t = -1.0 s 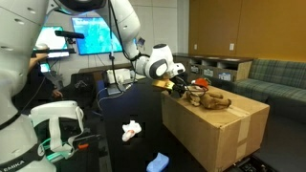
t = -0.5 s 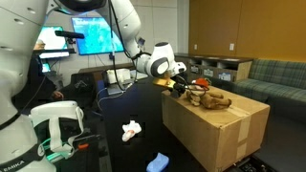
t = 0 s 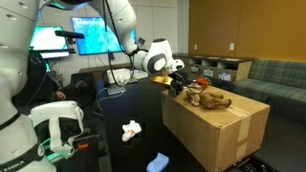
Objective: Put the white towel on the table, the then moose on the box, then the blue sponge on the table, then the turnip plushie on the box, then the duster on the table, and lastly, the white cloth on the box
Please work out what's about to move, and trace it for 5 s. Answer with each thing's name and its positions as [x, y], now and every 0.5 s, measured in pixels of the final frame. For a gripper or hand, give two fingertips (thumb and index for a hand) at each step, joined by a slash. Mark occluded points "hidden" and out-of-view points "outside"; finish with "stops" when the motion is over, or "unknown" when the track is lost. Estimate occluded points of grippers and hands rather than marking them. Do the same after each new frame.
dark grey duster: [175, 92] [160, 91] [136, 105] [139, 116] [142, 127] [149, 131] [147, 137] stops
human hand on the left: outside [24, 41]/[27, 44] [32, 61]/[35, 64] [38, 66]/[41, 69] [44, 72]/[46, 75] [39, 69]/[42, 71] [32, 61]/[36, 63] [37, 66]/[41, 68] [41, 73]/[44, 75] [43, 76]/[46, 79] [44, 69]/[46, 71]
human hand on the right: [60, 97]/[65, 98] [60, 97]/[65, 98] [61, 96]/[66, 97] [61, 95]/[66, 97] [61, 95]/[66, 96] [61, 95]/[66, 97] [61, 96]/[66, 97] [62, 94]/[66, 96] stops
gripper: [178, 94]/[171, 92] [160, 95]/[154, 92] [138, 110]/[133, 106] [133, 124]/[129, 120] [138, 130]/[135, 126] [146, 133]/[142, 129] [140, 130]/[134, 124] [127, 125]/[122, 118] [127, 127]/[121, 119] [129, 132]/[124, 124] [133, 136]/[129, 130]

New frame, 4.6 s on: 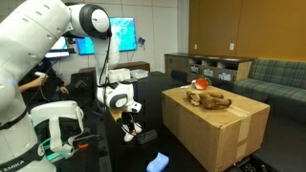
white cloth with red mark: [132, 131] [131, 128] [132, 124] [142, 105] [162, 83] [176, 84] [185, 87] stops
human hand on the left: [44, 76]/[46, 79] [44, 67]/[46, 70] [44, 57]/[47, 60] [52, 43]/[55, 46] [63, 38]/[68, 41] [67, 50]/[71, 52] [66, 53]/[70, 55] [63, 46]/[67, 48] outside outside outside
gripper: [131, 133]/[125, 125] [133, 136]/[129, 130] [130, 127]/[129, 126] [139, 108]/[139, 107] [161, 85]/[160, 85] [175, 86]/[175, 86] [185, 92]/[185, 92] [185, 93]/[185, 93] [184, 93]/[181, 92] [185, 86]/[181, 84] [187, 76]/[182, 75]

